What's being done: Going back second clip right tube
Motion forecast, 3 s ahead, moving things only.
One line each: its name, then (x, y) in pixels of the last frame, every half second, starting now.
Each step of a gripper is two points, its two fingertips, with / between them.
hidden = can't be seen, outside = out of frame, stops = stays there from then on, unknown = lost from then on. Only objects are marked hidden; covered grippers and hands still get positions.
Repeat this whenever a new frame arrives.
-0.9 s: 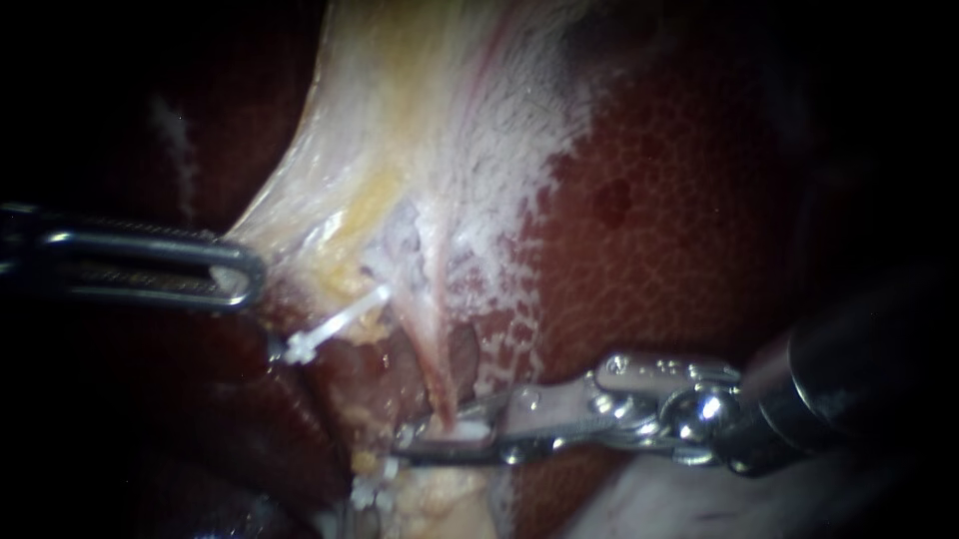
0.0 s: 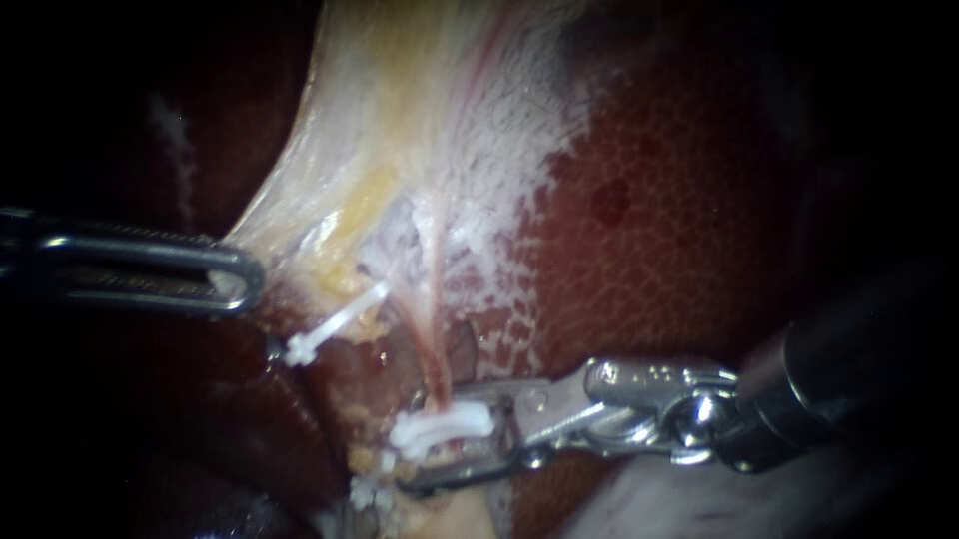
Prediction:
pale yellowish gallbladder: (400, 154) (399, 154) (397, 154) (400, 151) (417, 156) (429, 159) (433, 160)
white surgical clip: (441, 424) (441, 423) (442, 422) (445, 416) (456, 411) (462, 412) (463, 413)
thin white surgical clip: (336, 325) (336, 325) (336, 325) (339, 320) (380, 320) (416, 328) (424, 328)
left gripper: (256, 268)/(259, 290) (255, 269)/(258, 291) (253, 269)/(256, 292) (259, 266)/(262, 287) (308, 281)/(310, 300) (346, 298)/(347, 317) (355, 302)/(357, 320)
right gripper: (415, 400)/(403, 484) (473, 356)/(461, 451) (530, 313)/(518, 418) (572, 295)/(568, 403) (576, 299)/(573, 408) stops

